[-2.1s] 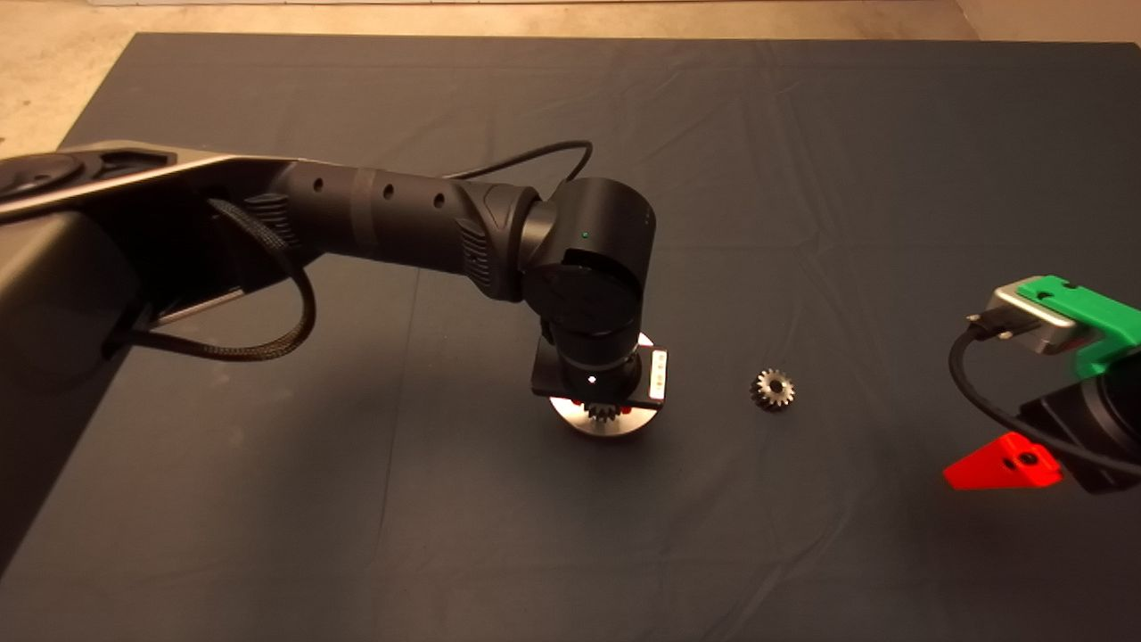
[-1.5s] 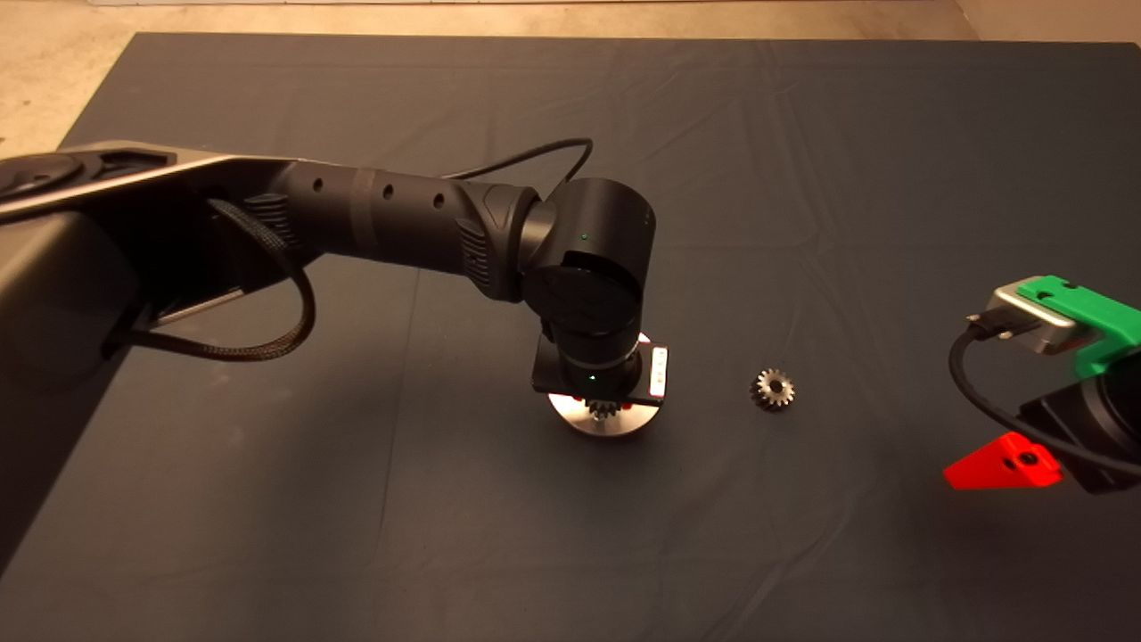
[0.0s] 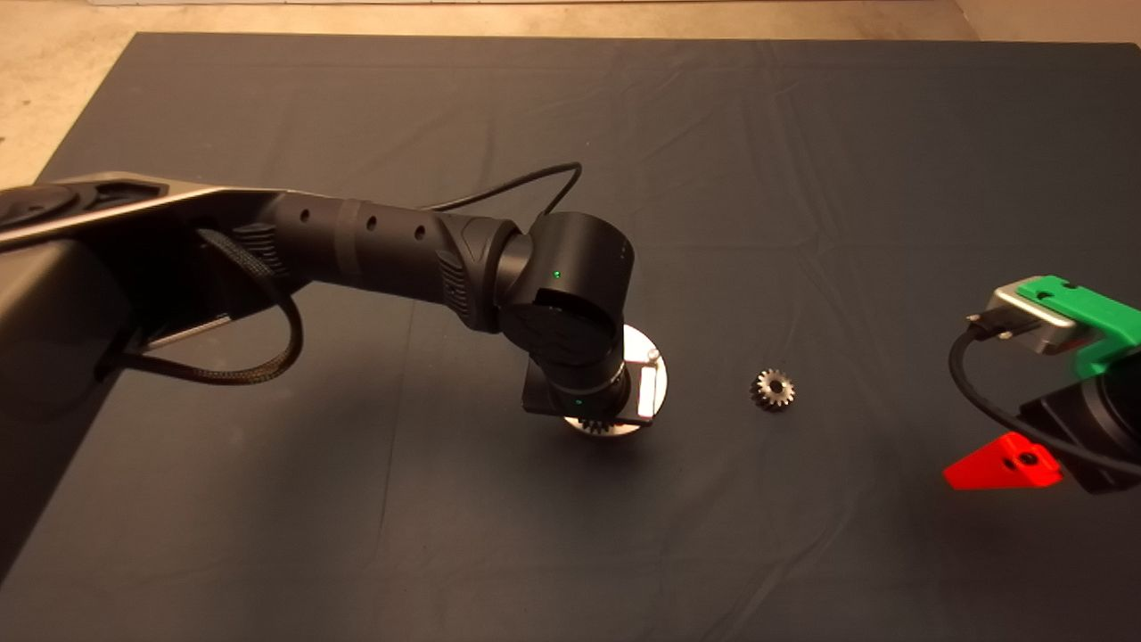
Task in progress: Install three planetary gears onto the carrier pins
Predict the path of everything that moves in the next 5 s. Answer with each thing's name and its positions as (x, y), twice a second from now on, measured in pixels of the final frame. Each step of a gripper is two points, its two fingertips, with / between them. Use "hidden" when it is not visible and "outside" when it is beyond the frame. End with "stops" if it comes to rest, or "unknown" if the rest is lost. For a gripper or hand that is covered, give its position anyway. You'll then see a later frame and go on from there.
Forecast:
robot's left gripper: (586, 418)/(614, 420) (587, 419)/(615, 421) (587, 416)/(616, 418) (588, 416)/(616, 418) (588, 420)/(616, 422) (588, 419)/(616, 421) (587, 418)/(615, 420) (586, 416)/(615, 419) (582, 415)/(617, 419) (571, 412)/(617, 416) (524, 403)/(585, 410)

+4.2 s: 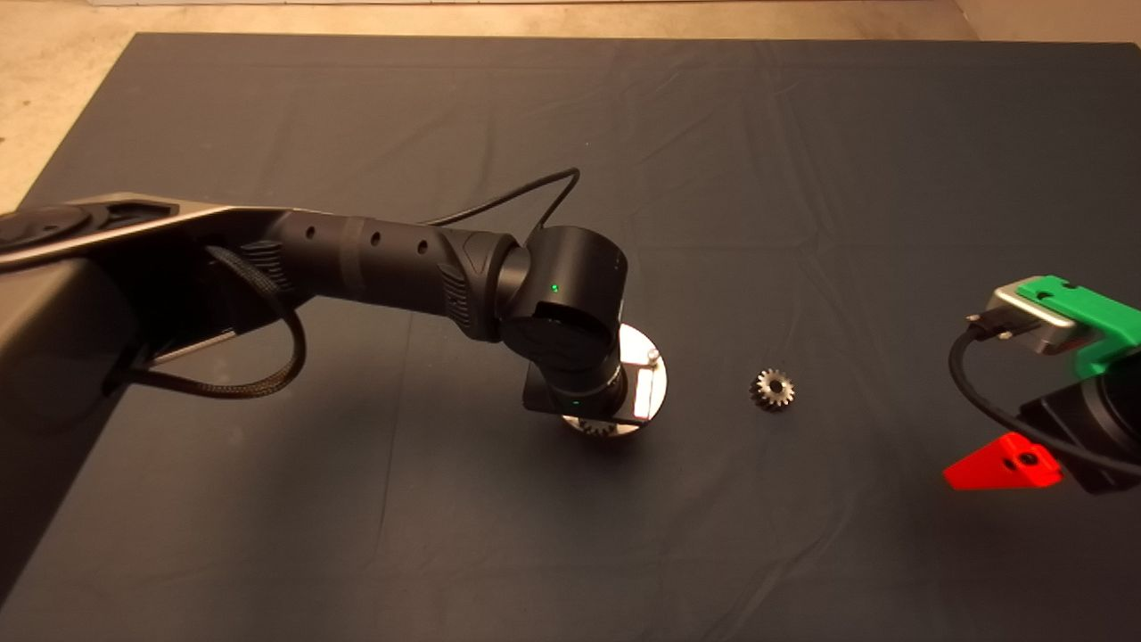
robot's left gripper: (578, 414)/(618, 418) (562, 413)/(614, 419) (448, 438)/(518, 443) (269, 543)/(367, 534) (239, 568)/(341, 560) (230, 584)/(335, 577) (236, 587)/(340, 582) stops
robot's right gripper: (959, 479)/(1057, 441) (959, 479)/(1058, 441) (956, 480)/(1051, 439) (928, 492)/(991, 423) (912, 520)/(953, 439) (848, 479)/(889, 404) (824, 442)/(869, 376) (802, 422)/(853, 364) (771, 428)/(824, 374) stops

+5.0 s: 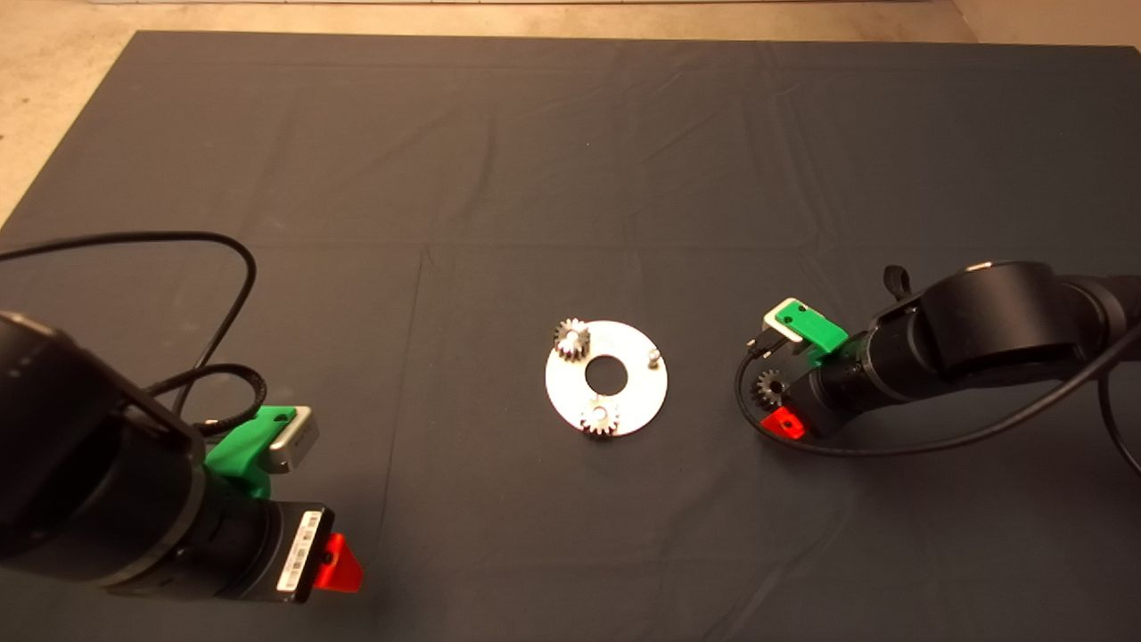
robot's left gripper: (240, 586)/(344, 584) (240, 587)/(344, 585) (237, 593)/(342, 591) (235, 597)/(340, 595) (235, 598)/(340, 596) (236, 599)/(341, 597) (235, 604)/(341, 603) (239, 608)/(345, 609) stops
robot's right gripper: (768, 423)/(824, 379) (769, 419)/(822, 380) (768, 408)/(815, 376) (770, 405)/(811, 378) (772, 403)/(809, 380) (772, 402)/(807, 383) (765, 411)/(796, 394) (759, 413)/(789, 397) (756, 402)/(786, 385) (752, 400)/(782, 382) (746, 391)/(772, 374)

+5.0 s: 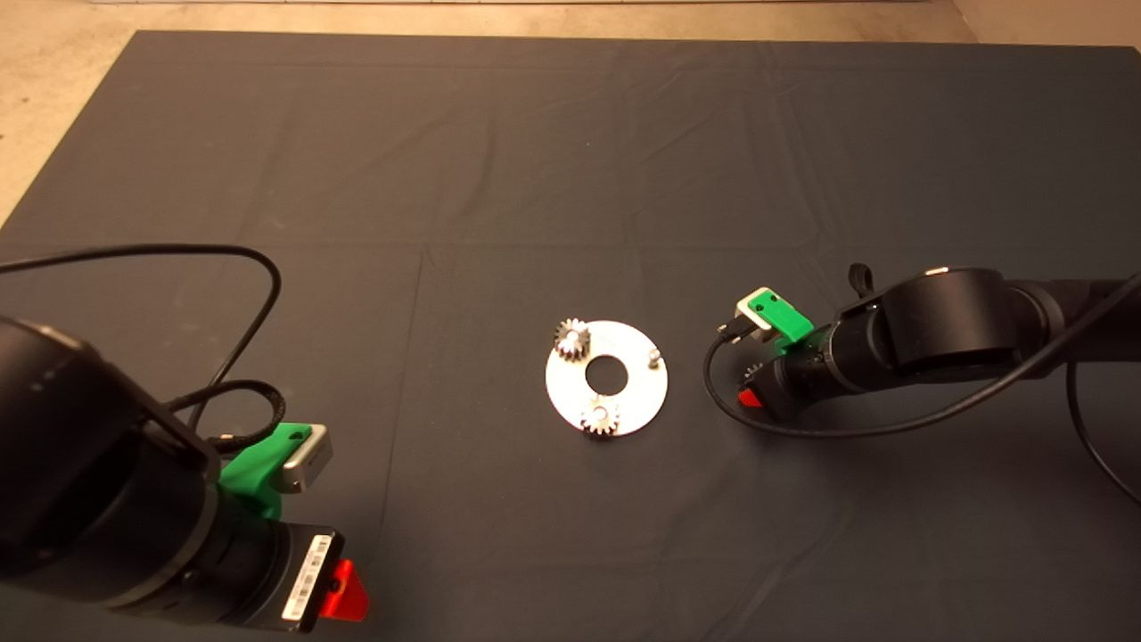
small metal gear: (759, 378) (758, 377) (755, 373) (751, 369) (748, 364) (709, 351) (669, 341) (657, 341) (655, 344) (656, 351) (656, 355)
robot's right gripper: (746, 391)/(772, 374) (746, 388)/(771, 372) (746, 394)/(769, 378) (746, 395)/(769, 379) (733, 379)/(757, 364) (698, 359)/(720, 341) (659, 347)/(679, 327) (651, 343)/(671, 322) (652, 343)/(672, 323) (651, 357)/(671, 337) (651, 358)/(670, 338)

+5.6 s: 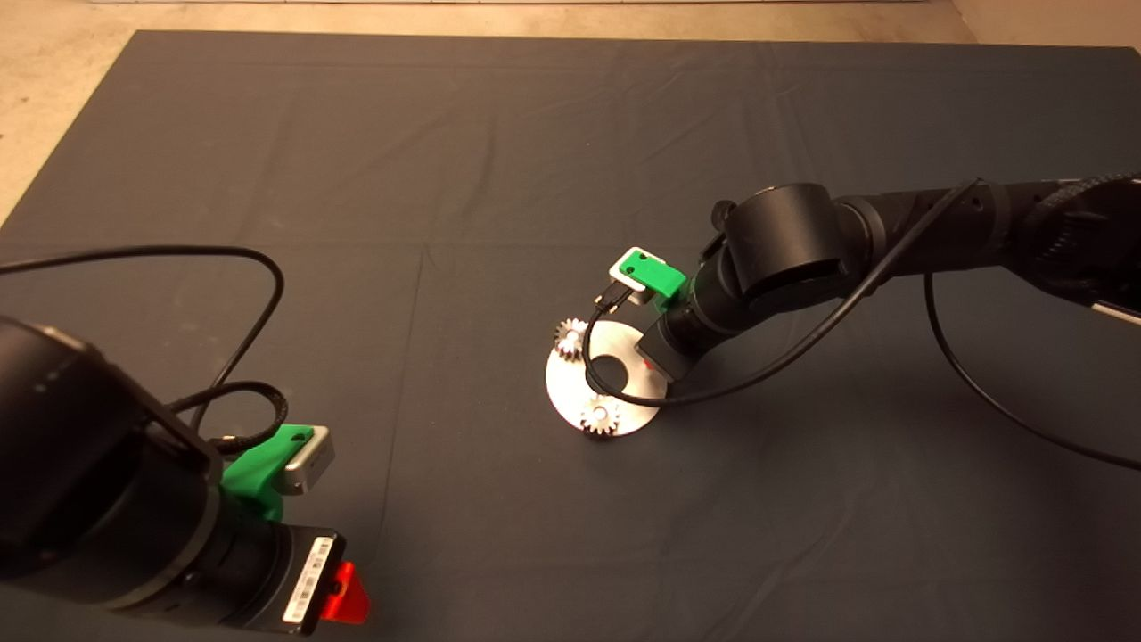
robot's right gripper: (651, 358)/(671, 338) (649, 359)/(669, 338) (642, 359)/(662, 339) (646, 357)/(666, 338) (648, 355)/(668, 336) (645, 359)/(666, 340) (644, 360)/(664, 341) (643, 360)/(664, 341) (642, 361)/(665, 340) (641, 364)/(668, 339) (653, 410)/(685, 373)

